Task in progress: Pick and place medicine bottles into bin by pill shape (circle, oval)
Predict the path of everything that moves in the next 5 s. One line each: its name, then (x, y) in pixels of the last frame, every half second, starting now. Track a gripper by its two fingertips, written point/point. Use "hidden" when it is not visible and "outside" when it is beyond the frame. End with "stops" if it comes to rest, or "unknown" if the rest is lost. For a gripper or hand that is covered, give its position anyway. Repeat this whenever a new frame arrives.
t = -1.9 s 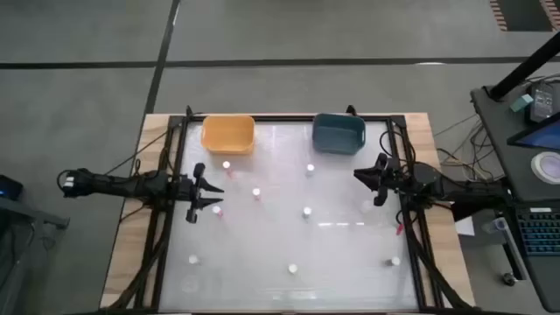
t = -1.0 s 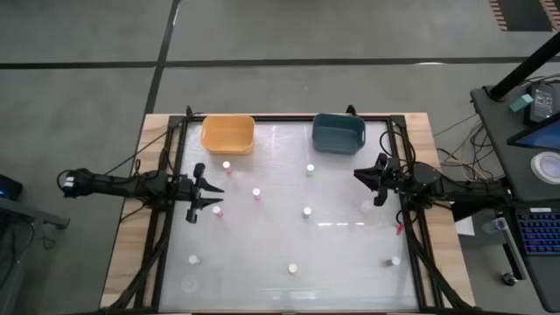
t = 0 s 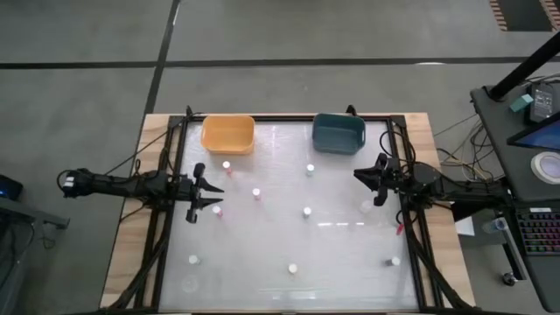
robot's left gripper: (225, 194)/(224, 200) (225, 194)/(224, 200) (225, 194)/(224, 200) (225, 194)/(224, 200) (225, 194)/(224, 200) (225, 194)/(224, 200) (220, 186)/(219, 192) (213, 180)/(211, 187) (201, 172)/(199, 179) (197, 169)/(196, 176) (207, 157)/(207, 163)
robot's right gripper: (351, 176)/(352, 174) (351, 176)/(352, 174) (351, 176)/(352, 174) (351, 176)/(352, 174) (351, 176)/(352, 174) (352, 175)/(352, 173) (352, 175)/(352, 173) (353, 171)/(354, 169) (362, 161)/(362, 159) (367, 157)/(367, 155) (360, 156)/(360, 153)

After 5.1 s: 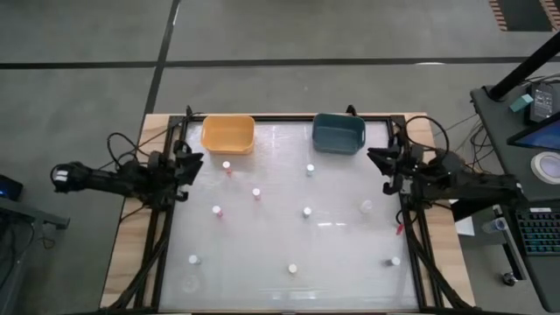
robot's left gripper: (211, 158)/(211, 164) (226, 159)/(227, 165) (238, 162)/(239, 169) (231, 158)/(232, 165) stops
robot's right gripper: (357, 156)/(357, 153) (343, 166)/(343, 163) (332, 187)/(332, 184) (321, 196)/(320, 193) (326, 201)/(326, 198) (318, 210)/(318, 207) (313, 212)/(313, 209) (307, 217)/(308, 205) (303, 222)/(303, 205) (304, 220)/(304, 206) (304, 216)/(305, 205)

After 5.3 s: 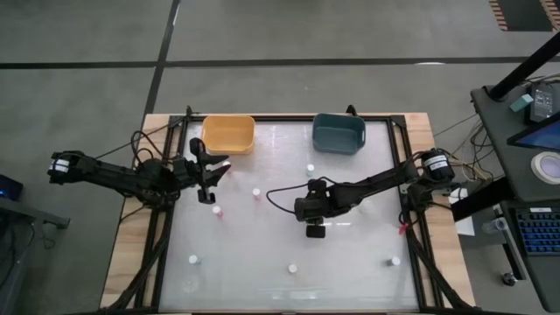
robot's right gripper: (305, 214)/(305, 207) (305, 214)/(305, 208) (305, 210)/(305, 204) (311, 178)/(313, 172) (324, 144)/(326, 139) (334, 127)/(337, 122) (332, 124)/(335, 120) (325, 124)/(328, 120) (322, 123)/(325, 119) stops

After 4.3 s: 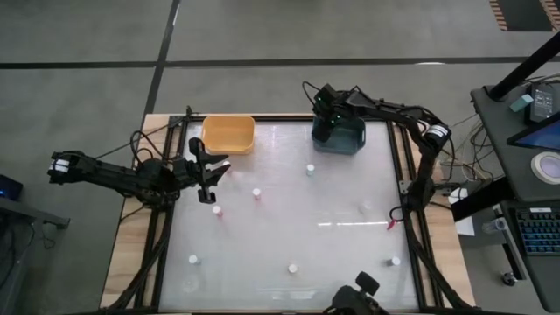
robot's left gripper: (228, 156)/(230, 163) (228, 156)/(230, 163) (228, 156)/(230, 163) (229, 156)/(231, 163) (234, 160)/(235, 167) (245, 165)/(245, 171) (253, 162)/(254, 168) (272, 163)/(273, 169) (274, 173)/(276, 179) (271, 191)/(273, 197) (269, 193)/(271, 199)
robot's right gripper: (321, 125)/(325, 121) (320, 126)/(325, 120) (320, 120)/(326, 113) (323, 132)/(329, 123) (322, 161)/(325, 150) (328, 178)/(329, 165) (340, 183)/(340, 170) (354, 184)/(353, 170) (361, 182)/(360, 167) (361, 185)/(360, 171) (373, 186)/(373, 171)

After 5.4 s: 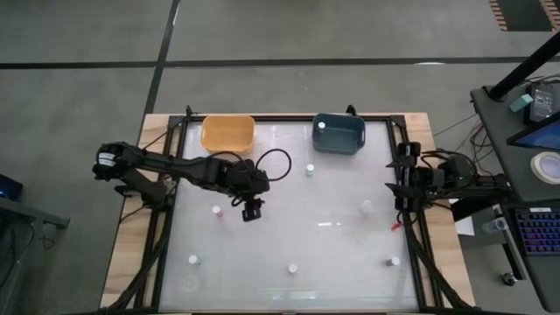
robot's left gripper: (261, 187)/(263, 200) (258, 184)/(260, 198) (257, 186)/(259, 199) (257, 187)/(259, 199) (260, 189)/(262, 199) (258, 189)/(259, 197) (260, 180)/(261, 186) (228, 122)/(233, 126) stops

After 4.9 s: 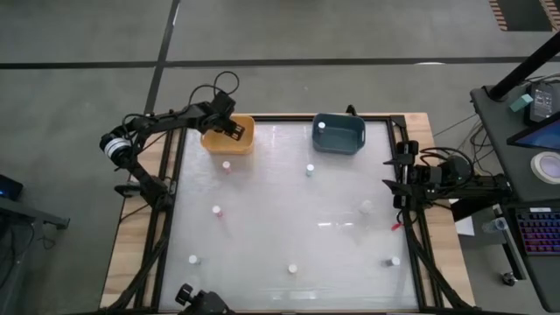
robot's left gripper: (225, 123)/(231, 126) (223, 124)/(230, 129) (220, 116)/(229, 121) (237, 120)/(244, 128) (261, 154)/(264, 165) (268, 166)/(267, 179) (265, 149)/(266, 161) stops
robot's right gripper: (373, 182)/(373, 167) (373, 181)/(373, 167) (373, 181)/(373, 167) (372, 178)/(373, 164) (368, 175)/(366, 163) (352, 175)/(351, 166) (344, 178)/(347, 171) (360, 194)/(368, 190) (366, 203)/(375, 198) (365, 207)/(379, 199) (363, 210)/(376, 203)

